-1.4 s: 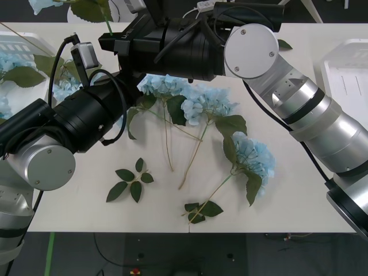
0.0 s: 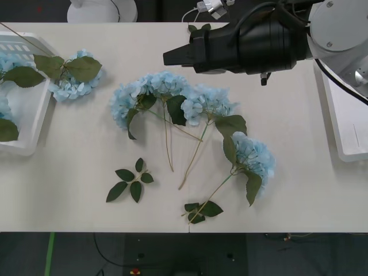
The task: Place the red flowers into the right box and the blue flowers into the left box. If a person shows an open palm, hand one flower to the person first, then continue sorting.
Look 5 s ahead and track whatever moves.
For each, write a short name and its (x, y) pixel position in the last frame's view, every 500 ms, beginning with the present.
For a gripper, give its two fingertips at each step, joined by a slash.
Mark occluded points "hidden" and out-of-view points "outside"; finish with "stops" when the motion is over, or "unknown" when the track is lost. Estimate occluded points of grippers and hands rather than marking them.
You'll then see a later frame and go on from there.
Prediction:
blue hydrangea flower: (68, 72) (68, 72) (68, 72) (68, 72) (68, 72) (68, 72) (68, 72) (68, 72) (69, 102) (69, 131) (70, 154)
blue hydrangea flower: (246, 167) (246, 167) (246, 167) (246, 167) (246, 167) (246, 167) (244, 167) (243, 163) (238, 136) (233, 110) (220, 83)
green leaf sprig: (202, 211) (202, 211) (202, 211) (202, 211) (202, 211) (202, 211) (202, 212) (202, 208) (218, 187) (234, 166) (239, 144)
robot's left gripper: outside outside outside outside outside (28, 42)/(2, 52) (49, 41)/(25, 48) (38, 35)/(37, 35) (54, 52)/(54, 52) (45, 101)/(45, 101) (48, 124)/(30, 122)
robot's right gripper: (166, 59)/(181, 61) (167, 79)/(187, 97) (203, 114)/(216, 140) (217, 150)/(227, 173) (216, 161)/(231, 178) (220, 167)/(235, 182) (216, 170)/(229, 184) (224, 174)/(225, 174) (231, 152)/(232, 153) (247, 123)/(248, 122) (226, 105)/(227, 104)

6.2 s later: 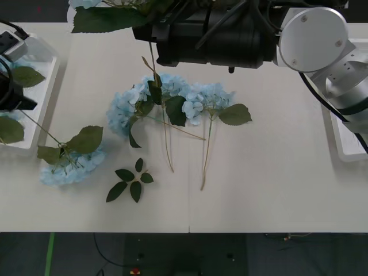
blue hydrangea flower: (120, 12) (98, 12) (93, 13) (94, 15) (94, 16) (95, 16) (95, 17) (95, 18) (95, 18) stops
green leaf sprig: (154, 84) (135, 85) (131, 86) (132, 86) (132, 86) (132, 87) (133, 87) (133, 88) stops
robot's left gripper: (29, 104)/outside outside (30, 153)/(47, 119) (18, 137)/(37, 109) (24, 154)/(48, 129) (33, 144)/(38, 139) (29, 133)/(30, 132) outside outside outside outside
robot's right gripper: (136, 30)/(137, 29) (111, 29)/(112, 28) (109, 32)/(110, 31) (110, 34)/(110, 34) (110, 34)/(111, 34) (111, 35)/(112, 34) (111, 35)/(112, 34) (111, 36)/(112, 36) stops

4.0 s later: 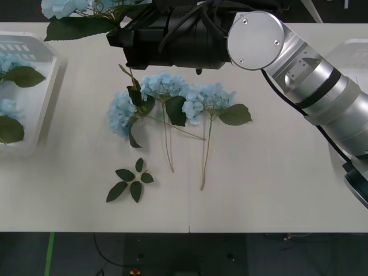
blue hydrangea flower: (95, 18) (95, 20) (95, 21) (95, 21) (95, 23) (96, 25) (96, 27) (97, 27) (95, 26) (84, 26) (44, 29)
green leaf sprig: (133, 89) (133, 90) (133, 90) (133, 91) (133, 92) (136, 96) (144, 108) (151, 120) stops
robot's left gripper: outside outside outside outside (109, 120)/(80, 124) (132, 83)/(103, 87) (156, 73)/(128, 77) (153, 76)/(137, 78) (150, 79)/(150, 79) (149, 82)/(149, 82) (99, 86)/(98, 86)
robot's right gripper: (112, 37)/(112, 36) (111, 39)/(112, 38) (111, 39)/(112, 38) (111, 39)/(112, 38) (111, 40)/(112, 40) (111, 44)/(112, 44) (112, 45)/(113, 44) (113, 45)/(113, 44) (113, 45)/(114, 44) (103, 53)/(123, 33) (105, 58)/(128, 36)

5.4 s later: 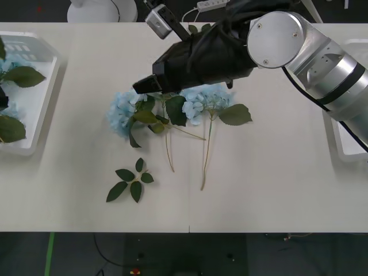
blue hydrangea flower: (213, 111) (213, 111) (213, 111) (213, 111) (213, 111) (213, 111) (215, 111) (217, 110) (232, 86) (216, 58) (191, 29)
blue hydrangea flower: (134, 114) (134, 114) (134, 114) (134, 114) (134, 114) (134, 114) (134, 115) (135, 115) (131, 118) (124, 112) (117, 103)
green leaf sprig: (151, 120) (151, 120) (151, 120) (151, 120) (151, 120) (151, 120) (151, 120) (152, 122) (149, 131) (139, 129) (126, 124)
robot's left gripper: (5, 104)/(5, 105) outside outside outside (28, 78)/(3, 105) (122, 111)/(104, 139) (151, 96)/(136, 124) (157, 111)/(141, 135) (150, 126)/(128, 144) (145, 130)/(133, 140) (138, 132)/(138, 132)
robot's right gripper: (137, 86)/(157, 66) (190, 109)/(218, 106) (215, 124)/(244, 120) (203, 128)/(231, 128) (196, 130)/(223, 131) (199, 131)/(224, 132) (209, 132)/(216, 132) (213, 129)/(214, 129) (236, 107)/(237, 107) (219, 70)/(220, 70) (191, 40)/(191, 40)

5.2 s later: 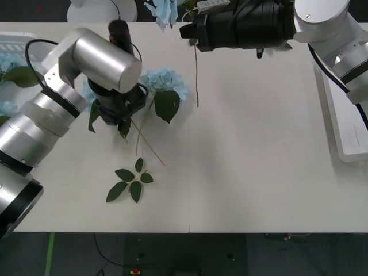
blue hydrangea flower: (181, 17) (154, 8) (139, 4) (137, 3) (137, 3) (137, 3) (137, 3) (137, 3) (134, 5) stops
blue hydrangea flower: (114, 100) (54, 60) (17, 46) hidden hidden (17, 108) stops
blue hydrangea flower: (162, 97) (160, 105) stops
green leaf sprig: (121, 122) (56, 91) hidden hidden hidden (20, 118) hidden hidden hidden (20, 118) (20, 118)
robot's left gripper: (129, 115)/(128, 116) (60, 77)/(59, 77) outside outside outside outside (55, 87)/(29, 103) (116, 91)/(90, 100) (147, 76)/(118, 82) (166, 71)/(139, 77) (182, 79)/(155, 83)
robot's right gripper: (184, 31)/(184, 31) (156, 21)/(156, 21) (138, 14)/(138, 14) (135, 13)/(136, 12) (135, 13)/(136, 12) (135, 13)/(136, 12) (135, 12)/(136, 12) (135, 13)/(135, 13) (134, 16)/(134, 16) stops

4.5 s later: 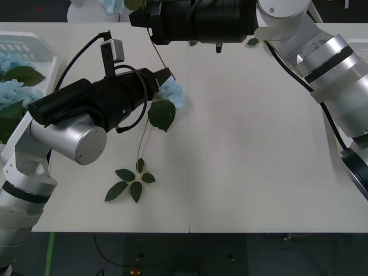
blue hydrangea flower: (131, 5) (131, 5) (131, 5) (131, 5) (122, 4) (87, 3) hidden hidden (21, 68) stops
robot's left gripper: (166, 71)/(139, 77) (182, 79)/(155, 83) (172, 71)/(143, 74) (161, 65)/(148, 67) (153, 64)/(153, 64) (108, 63)/(108, 63) outside outside outside outside outside
robot's right gripper: (133, 17)/(134, 16) (133, 17)/(134, 16) (133, 17)/(134, 16) (133, 17)/(134, 16) (132, 18)/(136, 15) (125, 22)/(143, 11) (172, 45)/(182, 26) (240, 74)/(240, 48) (253, 76)/(251, 50) (251, 78)/(249, 50) (251, 79)/(248, 46)

